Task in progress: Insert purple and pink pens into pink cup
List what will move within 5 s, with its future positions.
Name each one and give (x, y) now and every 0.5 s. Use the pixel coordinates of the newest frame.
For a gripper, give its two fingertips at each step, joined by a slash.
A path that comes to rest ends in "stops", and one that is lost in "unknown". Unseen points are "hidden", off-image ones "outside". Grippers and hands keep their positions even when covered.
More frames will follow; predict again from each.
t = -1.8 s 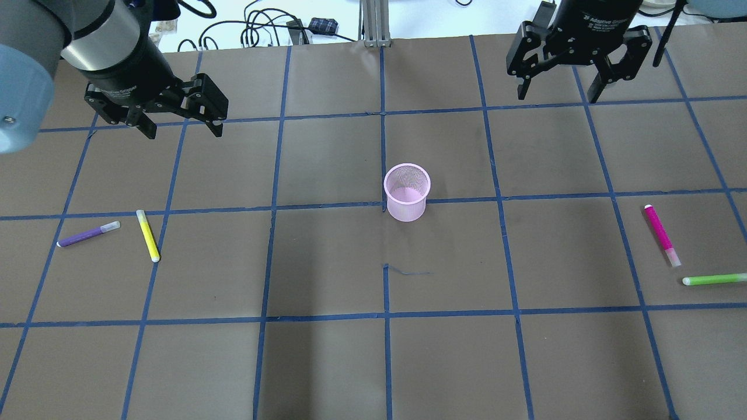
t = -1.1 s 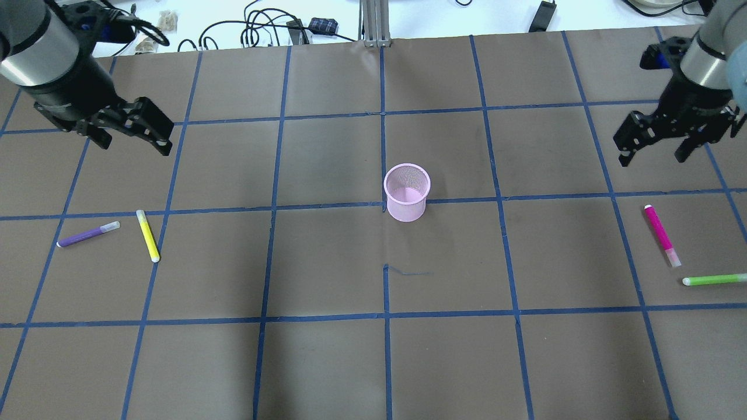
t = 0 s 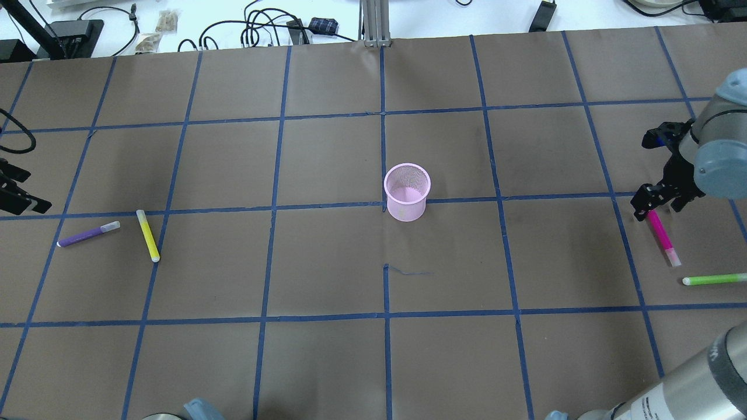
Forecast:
pink pen: (662, 236) (666, 229) (667, 221) (608, 175) (546, 144) (481, 139) (415, 135) (409, 151) (410, 165) (406, 182) (405, 187)
purple pen: (89, 234) (89, 234) (89, 234) (89, 234) (86, 233) (79, 227) (71, 222) (64, 195) (88, 169) (132, 152) (204, 146)
robot's left gripper: (28, 182)/(47, 210) (51, 190)/(61, 225) (62, 208)/(70, 240) (74, 220)/(80, 250) (83, 229)/(86, 243) (82, 232)/(84, 239) (68, 230)/(68, 233) (48, 202)/(49, 205) (64, 173)/(65, 177) (110, 157)/(111, 161) (183, 149)/(184, 153)
robot's right gripper: (639, 217)/(675, 208) (646, 216)/(667, 212) (655, 201)/(662, 200) (627, 148)/(634, 146) (510, 103)/(519, 102) (424, 74)/(434, 73) (402, 99)/(411, 99) (405, 120)/(413, 119) (406, 135)/(415, 134) (405, 139)/(420, 138) (408, 115)/(453, 114)

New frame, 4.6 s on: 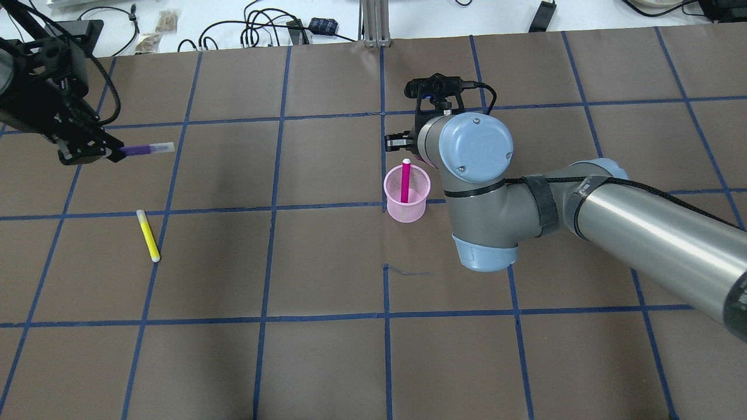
purple pen: (142, 149) (221, 145) (301, 150) (364, 155) hidden hidden hidden hidden hidden (400, 195) (400, 195)
robot's left gripper: (122, 154)/(122, 158) (199, 148)/(200, 152) (287, 139)/(289, 143) (362, 165)/(363, 169) (384, 188)/(384, 192) (390, 193)/(390, 197) (398, 184)/(399, 197) (394, 151)/(401, 197) (342, 100)/(359, 149) (245, 91)/(279, 137) (156, 120)/(213, 142)
robot's right gripper: (403, 137)/(425, 136) (417, 105)/(462, 106) (486, 90)/(534, 93) (509, 115)/(563, 118) (512, 124)/(566, 125) (515, 122)/(568, 124) (520, 118)/(574, 120) (524, 119)/(579, 120) (524, 116)/(579, 116) (523, 109)/(579, 110) (520, 110)/(577, 111)

